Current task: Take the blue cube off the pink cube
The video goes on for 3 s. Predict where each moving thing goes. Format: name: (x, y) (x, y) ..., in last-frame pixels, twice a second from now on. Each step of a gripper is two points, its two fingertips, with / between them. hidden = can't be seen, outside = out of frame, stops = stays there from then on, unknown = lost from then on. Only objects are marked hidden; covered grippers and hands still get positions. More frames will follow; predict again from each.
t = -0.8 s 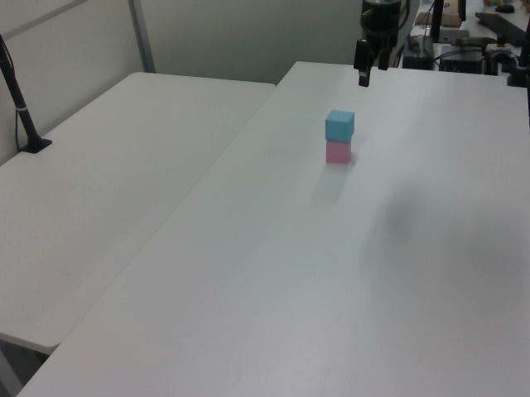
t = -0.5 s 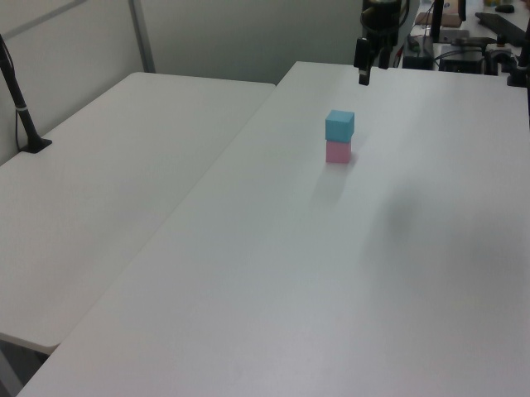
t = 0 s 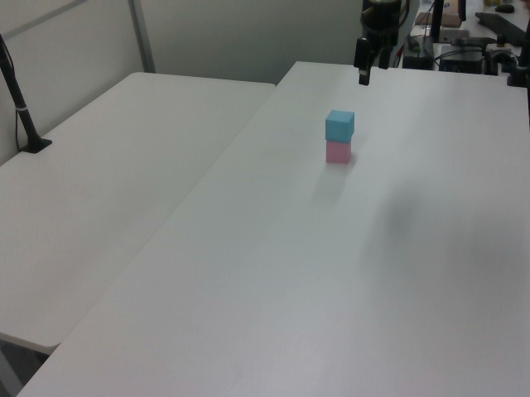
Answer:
blue cube: (340, 126) (340, 126) (340, 126) (340, 126) (340, 126) (338, 127) (319, 148)
gripper: (383, 69)/(365, 84) (377, 68)/(361, 83) (359, 87)/(345, 102) (350, 103)/(338, 118) (345, 109)/(333, 127) (339, 122)/(332, 133) (321, 139)/(314, 150)

